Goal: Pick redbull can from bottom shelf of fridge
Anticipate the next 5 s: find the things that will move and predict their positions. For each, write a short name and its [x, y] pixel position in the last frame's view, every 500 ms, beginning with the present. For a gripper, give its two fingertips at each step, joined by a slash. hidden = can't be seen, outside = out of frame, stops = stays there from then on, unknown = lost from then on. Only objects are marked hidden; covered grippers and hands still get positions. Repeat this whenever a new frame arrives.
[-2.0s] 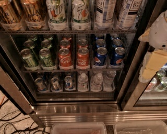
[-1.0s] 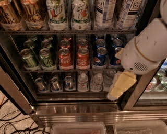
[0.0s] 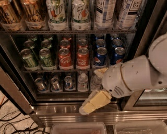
robot gripper with yellow fingers: [82, 113]/[94, 71] [75, 115]/[89, 74] [73, 116]/[90, 76] [74, 114]/[94, 79] [74, 105]/[99, 76] [75, 107]/[94, 74] [76, 112]/[91, 78] [70, 111]/[87, 78] [63, 110]/[84, 78] [54, 110]/[77, 78] [40, 112]/[66, 78]

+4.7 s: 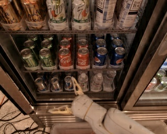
robot gripper with yellow fingers: [49, 111]/[72, 77] [41, 111]/[67, 79] [43, 109]/[71, 83] [44, 109]/[72, 84] [48, 110]/[75, 88] [53, 110]/[79, 91] [58, 108]/[83, 91] [60, 107]/[84, 90] [62, 107]/[84, 89] [63, 105]/[84, 88] [64, 103]/[81, 89]

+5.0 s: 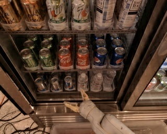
clear water bottle: [83, 82] [83, 82] [83, 82] [83, 82] [83, 82] [85, 82] [86, 82] [86, 84] stops
robot gripper with yellow fingers: [64, 103]/[81, 89] [66, 100]/[78, 90] [67, 99]/[77, 90] [67, 98]/[78, 89] [66, 97]/[80, 86] [66, 94]/[79, 84] [66, 93]/[78, 82] [64, 92]/[76, 82] [63, 91]/[75, 81] [63, 90]/[74, 80] [63, 88]/[73, 79]

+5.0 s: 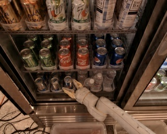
clear water bottle: [87, 84] [87, 84] [88, 84] [88, 82] [87, 82] [87, 81] [87, 80] [87, 82] [88, 82] stops
blue and silver Red Bull can: [69, 76] [69, 76] [69, 76] [67, 76] [66, 77] [66, 77] [64, 78] stops
blue and silver Red Bull can: [56, 77] [56, 77] [56, 77] [56, 77] [56, 77] [56, 77] [51, 79] stops
robot gripper with yellow fingers: [63, 88]/[73, 79] [61, 90]/[74, 79] [60, 90]/[73, 77] [59, 88]/[72, 77] [60, 86]/[72, 77] [61, 84]/[71, 76] [62, 83]/[71, 77] [63, 82]/[72, 77] [63, 81]/[71, 76] [62, 80]/[71, 74] [61, 78]/[70, 73]

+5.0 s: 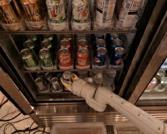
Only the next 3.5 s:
blue and silver Red Bull can: [68, 80] [67, 83] [66, 86] [66, 89] [66, 92] [66, 95] [65, 96] [64, 97]
robot gripper with yellow fingers: [61, 78]/[70, 73] [60, 82]/[68, 75] [59, 87]/[65, 78] [59, 91]/[64, 81] [60, 95]/[64, 84] [60, 97]/[65, 85] [58, 97]/[63, 85] [56, 98]/[61, 87]

